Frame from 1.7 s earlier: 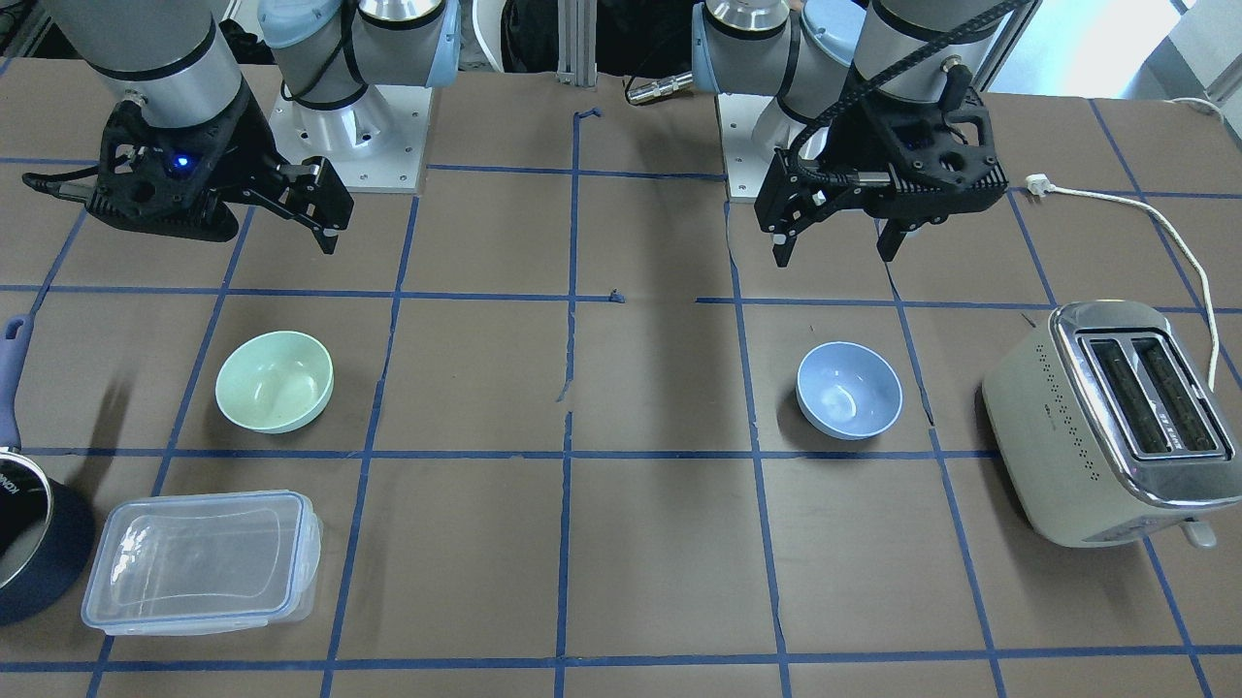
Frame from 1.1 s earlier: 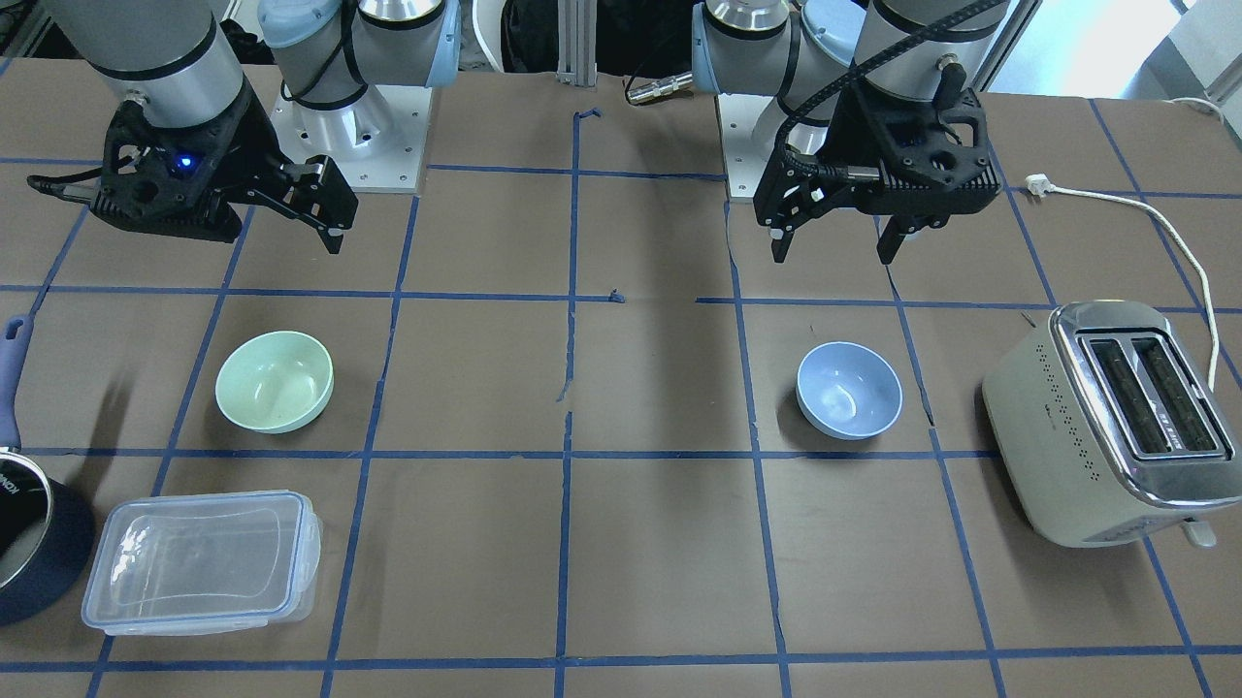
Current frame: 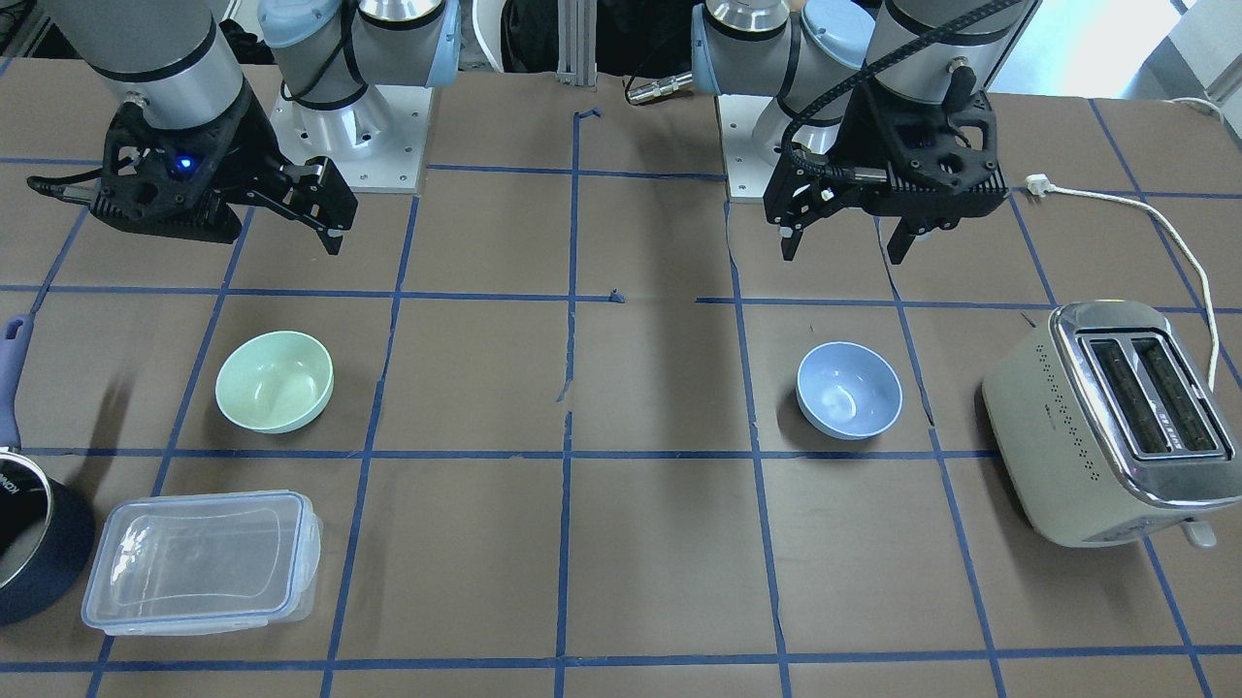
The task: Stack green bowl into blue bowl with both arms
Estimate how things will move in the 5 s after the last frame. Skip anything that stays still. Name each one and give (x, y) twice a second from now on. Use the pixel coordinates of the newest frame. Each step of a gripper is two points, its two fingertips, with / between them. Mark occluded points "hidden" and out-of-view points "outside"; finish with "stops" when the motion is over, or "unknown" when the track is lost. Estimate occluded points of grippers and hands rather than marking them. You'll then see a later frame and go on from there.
blue bowl: (848, 392) (848, 392) (848, 392) (848, 392) (848, 392) (845, 394) (842, 396) (816, 396) (703, 392) (625, 381) (579, 365)
robot's left gripper: (891, 253)/(793, 254) (884, 254)/(789, 254) (889, 254)/(794, 254) (955, 270)/(872, 276) (946, 354)/(875, 356) (935, 376)/(878, 377) (901, 390)/(881, 389) (880, 400)/(877, 400) (776, 411)/(773, 410) (655, 371)/(651, 371) (623, 349)/(620, 349)
robot's right gripper: (335, 247)/(239, 236) (335, 247)/(239, 237) (334, 248)/(238, 237) (332, 248)/(235, 237) (330, 249)/(234, 238) (321, 262)/(224, 250) (294, 295)/(198, 288) (332, 351)/(249, 348) (357, 368)/(281, 369) (359, 370)/(287, 372) (360, 376)/(290, 378)

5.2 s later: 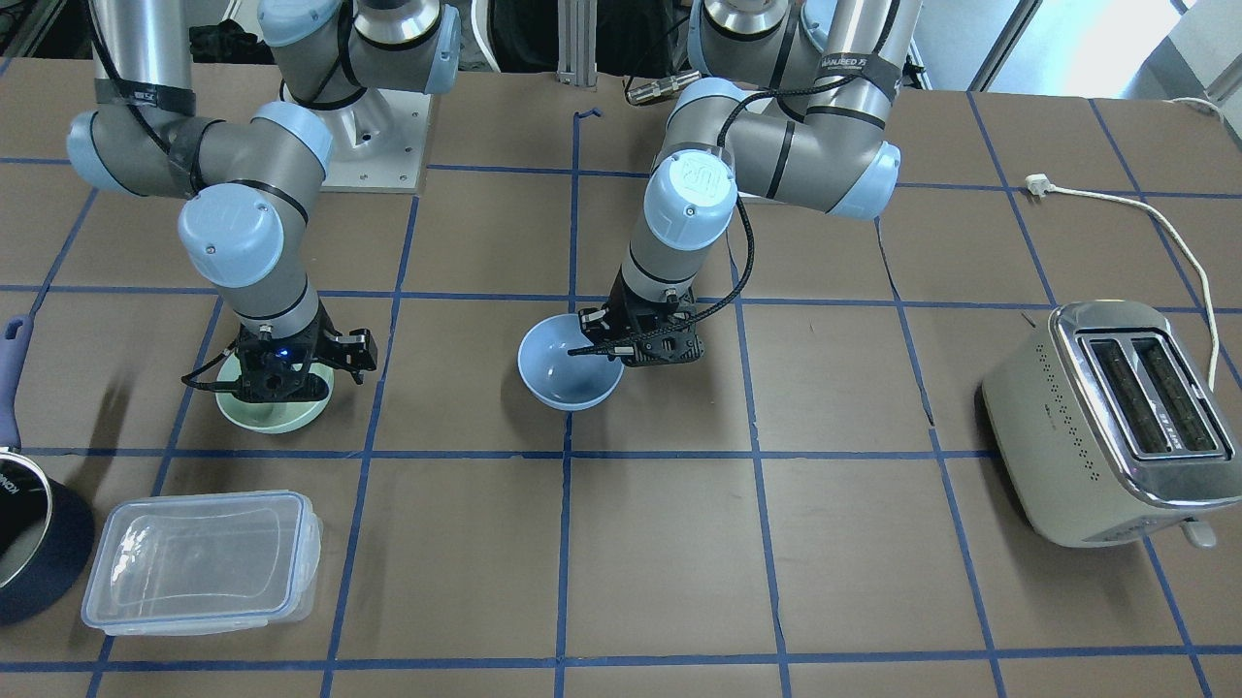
green bowl: (274, 382) (256, 377) (299, 373) (352, 368) (404, 364) (464, 356) (524, 349) (553, 352) (571, 359) stops
robot's left gripper: (624, 347)/(616, 348) (665, 350)/(616, 360) (806, 364)/(729, 364) (881, 302)/(789, 297) (893, 264)/(797, 260) (900, 262)/(805, 260) (893, 260)/(800, 257) stops
robot's right gripper: (359, 376)/(294, 378) (325, 377)/(309, 377) (310, 377)/(305, 377) (351, 379)/(346, 378) (475, 372)/(472, 372) (557, 369)/(553, 367) (589, 360)/(586, 359) (601, 362)/(598, 361) (625, 366)/(593, 358) (620, 383)/(545, 363) (476, 407)/(390, 386)

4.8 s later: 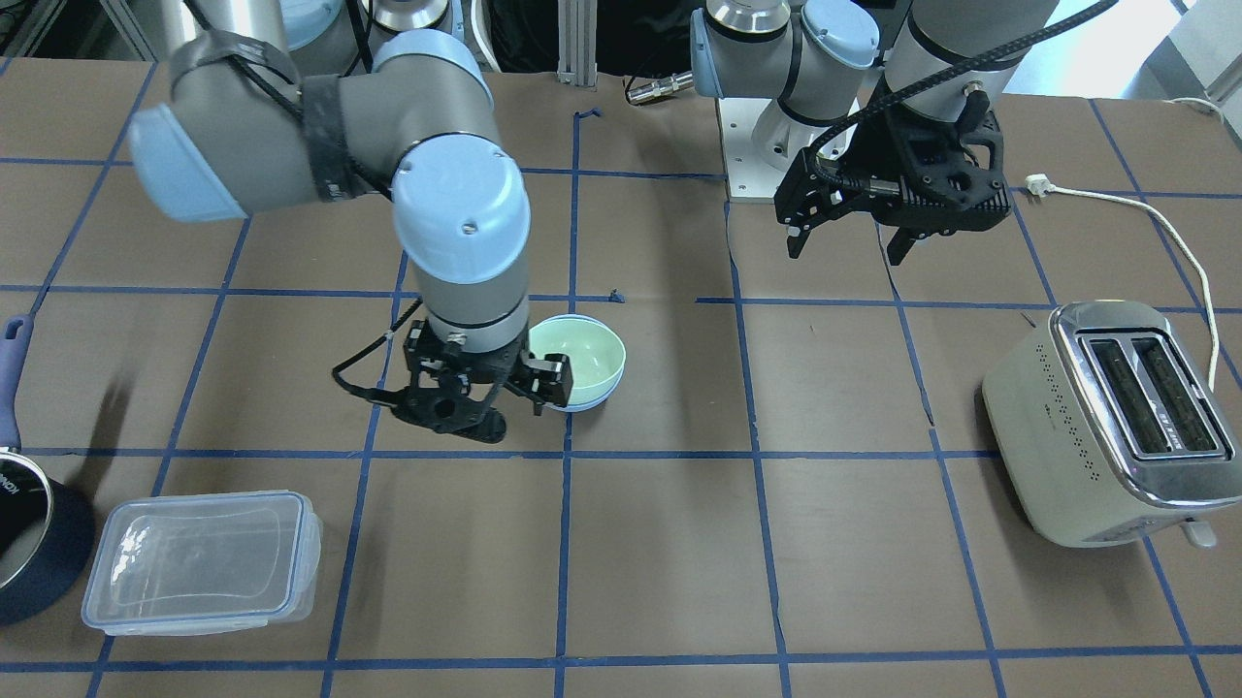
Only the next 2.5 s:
robot's right gripper: (537, 403)/(455, 383) (389, 372)/(297, 356) (344, 288)/(253, 278) (343, 243)/(249, 233) (347, 238)/(254, 229) (345, 231)/(250, 226)

